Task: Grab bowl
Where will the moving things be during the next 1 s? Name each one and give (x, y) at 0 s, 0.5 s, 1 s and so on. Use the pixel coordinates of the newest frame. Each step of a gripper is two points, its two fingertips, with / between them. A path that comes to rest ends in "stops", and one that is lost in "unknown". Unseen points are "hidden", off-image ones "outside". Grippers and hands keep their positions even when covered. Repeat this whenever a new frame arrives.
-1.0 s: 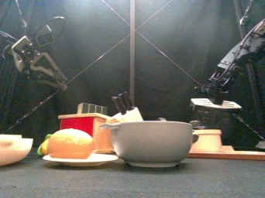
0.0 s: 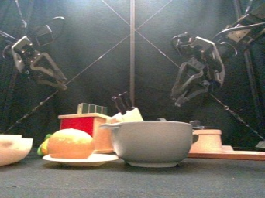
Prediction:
right gripper: (172, 98)/(177, 105) (160, 122)/(167, 127) (159, 136)/(165, 140)

